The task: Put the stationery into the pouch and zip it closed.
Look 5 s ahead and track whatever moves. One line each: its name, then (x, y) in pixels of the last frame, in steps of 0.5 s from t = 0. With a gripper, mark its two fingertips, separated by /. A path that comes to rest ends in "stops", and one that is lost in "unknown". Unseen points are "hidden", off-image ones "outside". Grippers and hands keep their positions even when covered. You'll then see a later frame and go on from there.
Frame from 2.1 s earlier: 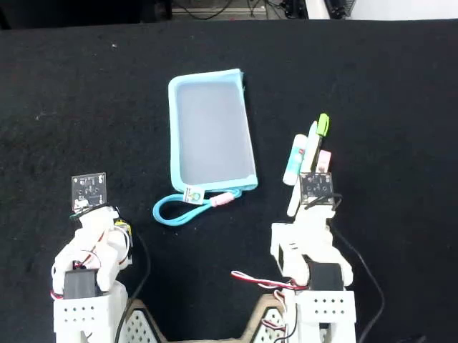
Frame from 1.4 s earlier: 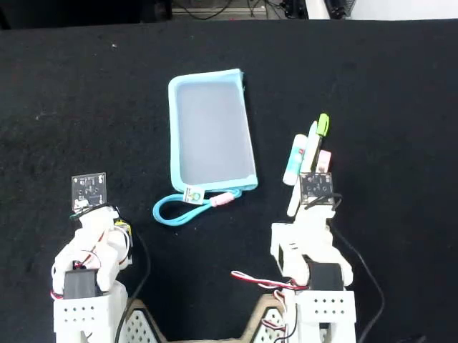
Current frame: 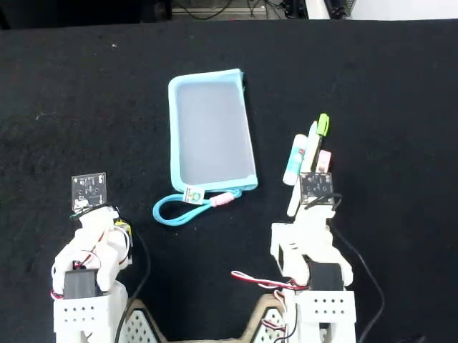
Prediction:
right gripper: (295, 227)/(301, 227) (295, 222)/(301, 222) (295, 218)/(301, 218) (295, 213)/(301, 213) (299, 193)/(306, 193) (303, 174)/(311, 173) (308, 154)/(316, 153) (259, 175)/(266, 172) (210, 195)/(217, 190) (193, 207)/(205, 198) (198, 209)/(216, 197)

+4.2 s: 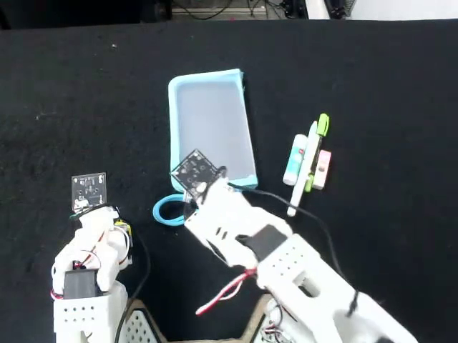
blue mesh zipper pouch: (213, 131) (213, 131) (213, 131) (213, 131) (213, 131) (211, 133) (209, 135) (208, 138) (208, 141) stops
right gripper: (190, 203)/(197, 198) (194, 208)/(210, 198) (200, 210)/(221, 196) (219, 207)/(240, 194) (239, 203)/(257, 192) (246, 205)/(260, 197) (249, 211)/(258, 205) (253, 215)/(259, 211) (252, 221)/(261, 214) (250, 223)/(262, 216) (258, 221)/(265, 217)

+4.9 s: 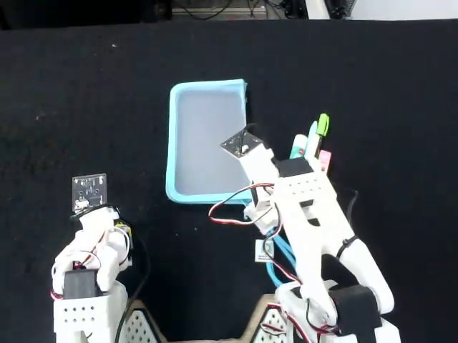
blue mesh zipper pouch: (208, 142) (210, 144) (210, 144) (208, 146) (213, 144) (217, 147) (212, 138) (197, 125) (182, 131) (173, 138) (172, 139)
left gripper: (119, 230)/(113, 230) (119, 230)/(113, 230) (119, 230)/(113, 230) (104, 197)/(99, 198) (114, 143)/(107, 143) (156, 156)/(149, 155) (198, 187)/(192, 184) (192, 182)/(187, 179) (171, 177)/(161, 175) (161, 181)/(147, 175) (166, 194)/(154, 180)
right gripper: (258, 220)/(265, 217) (259, 224)/(268, 219) (253, 225)/(267, 217) (259, 217)/(265, 213) (258, 188)/(263, 184) (260, 194)/(266, 190) (237, 182)/(243, 178) (213, 190)/(219, 185) (203, 204)/(209, 199) (201, 210)/(207, 206) (207, 206)/(213, 201)

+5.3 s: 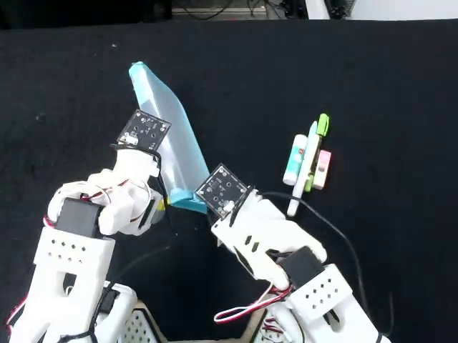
left gripper: (170, 202)/(157, 182) (181, 210)/(165, 186) (192, 218)/(173, 189) (185, 205)/(169, 182) (183, 206)/(169, 182) (192, 210)/(176, 188) (192, 206)/(179, 190) (190, 203)/(182, 194) (184, 197)/(179, 193) (181, 196)/(176, 192) (167, 186)/(162, 183)
right gripper: (211, 203)/(217, 199) (211, 203)/(217, 199) (211, 203)/(217, 199) (211, 203)/(217, 199) (211, 203)/(217, 199) (211, 203)/(217, 199) (211, 203)/(217, 199) (211, 203)/(217, 199) (211, 203)/(217, 199) (213, 201)/(219, 197) (225, 190)/(231, 186)

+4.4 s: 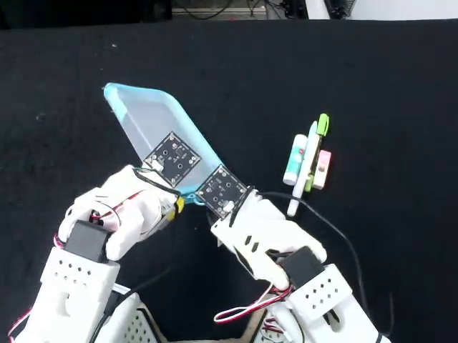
blue mesh zipper pouch: (166, 141) (172, 141) (178, 141) (177, 148) (173, 149) (179, 149) (170, 148) (158, 148) (148, 148) (152, 151) (155, 153)
left gripper: (184, 198)/(179, 194) (170, 188)/(165, 185) (155, 178)/(150, 175) (134, 171)/(128, 169) (125, 153)/(120, 151) (138, 145)/(135, 142) (131, 148)/(128, 146) (118, 154)/(114, 152) (109, 160)/(104, 157) (115, 164)/(110, 162) (121, 169)/(117, 166)
right gripper: (211, 203)/(217, 199) (223, 192)/(229, 188) (235, 181)/(241, 177) (251, 171)/(258, 167) (256, 159)/(263, 154) (260, 151)/(267, 147) (250, 153)/(260, 146) (236, 156)/(250, 147) (231, 157)/(248, 148) (258, 151)/(279, 146) (286, 145)/(310, 144)

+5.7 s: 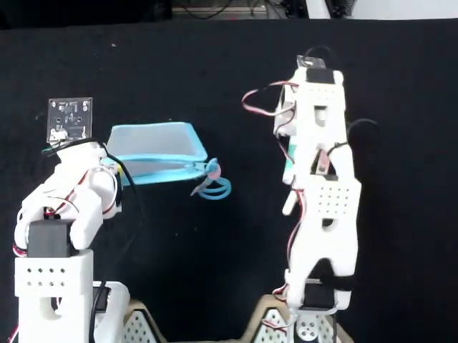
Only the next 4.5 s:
teal and white glue stick: (292, 159) (276, 172) (341, 201) hidden hidden hidden hidden hidden hidden hidden
right gripper: (288, 152)/(301, 153) (270, 159)/(283, 157) (337, 186)/(350, 188) (368, 214)/(380, 219) (375, 228)/(386, 235) (371, 225)/(382, 232) (370, 226)/(382, 234) (369, 229)/(382, 238) (363, 236)/(379, 247) (372, 231)/(387, 242)

